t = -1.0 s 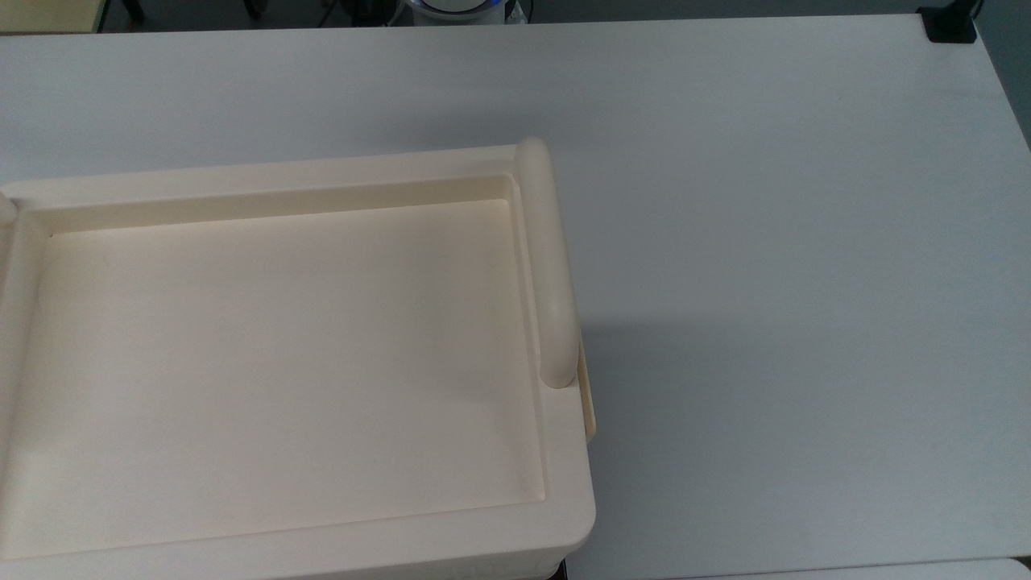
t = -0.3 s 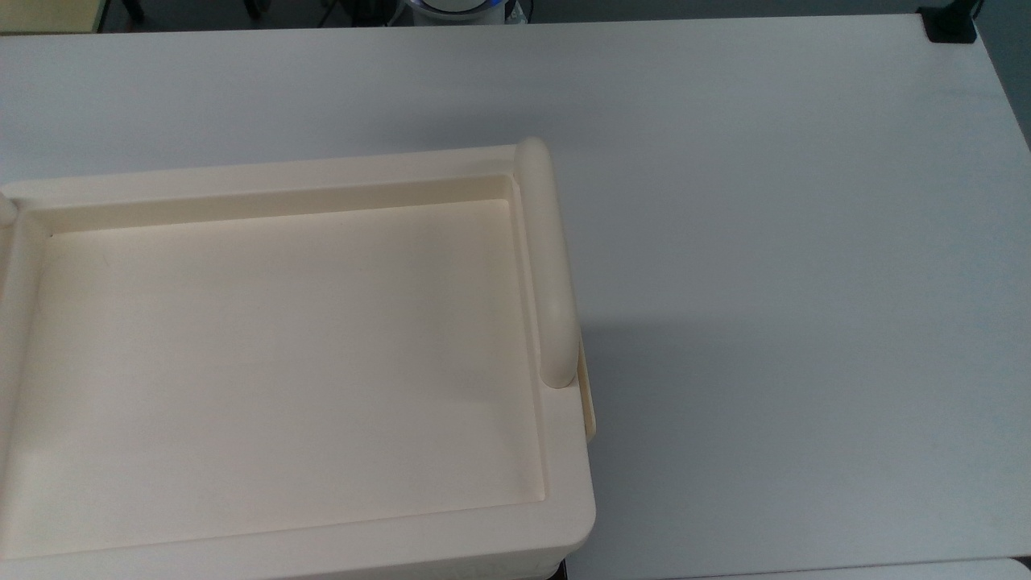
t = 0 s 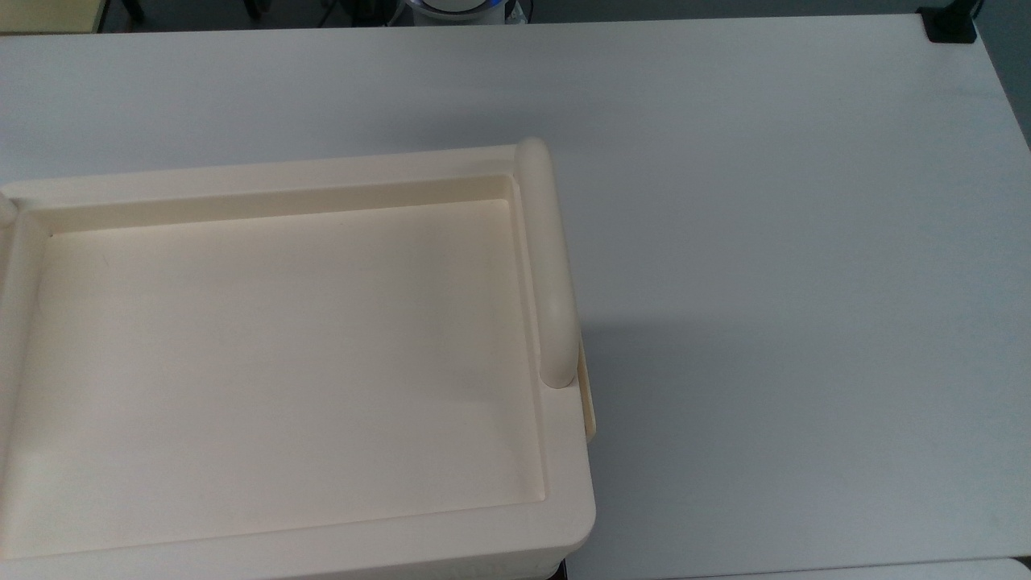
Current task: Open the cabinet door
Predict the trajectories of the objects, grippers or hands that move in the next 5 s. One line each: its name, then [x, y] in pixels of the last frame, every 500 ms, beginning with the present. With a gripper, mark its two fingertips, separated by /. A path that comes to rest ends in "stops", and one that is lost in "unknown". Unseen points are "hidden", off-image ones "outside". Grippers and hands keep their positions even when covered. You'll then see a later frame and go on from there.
gripper: [284, 23]/[376, 21] [284, 23]/[376, 21] [279, 51]/[375, 42] [308, 105]/[412, 93] [368, 172]/[447, 159] [411, 196]/[478, 183] [436, 211]/[503, 196] [441, 218]/[500, 206] [455, 220]/[477, 215] [454, 217]/[476, 213] [443, 165]/[460, 161]

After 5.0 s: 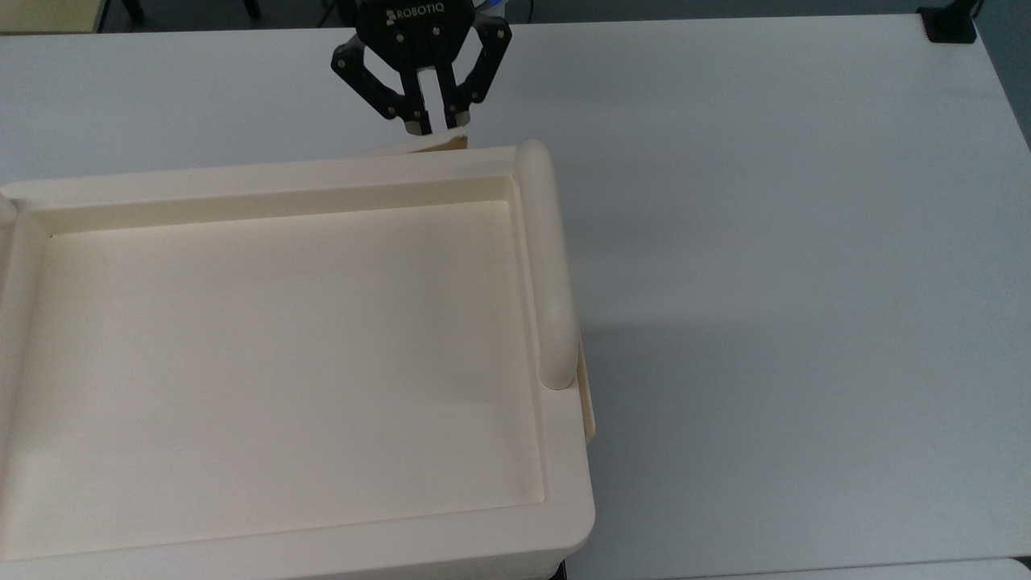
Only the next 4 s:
cream cabinet door: [306, 200] [272, 172] [221, 148] [167, 135] [130, 134] [113, 135] stops
cream plastic cabinet: [282, 369] [274, 372] [258, 377] stops
gripper: [442, 164]/[460, 160] [408, 122]/[424, 118] [254, 71]/[310, 63] [111, 32]/[199, 31] outside/[117, 3] outside outside [343, 16]/[437, 7] [344, 41]/[437, 33]

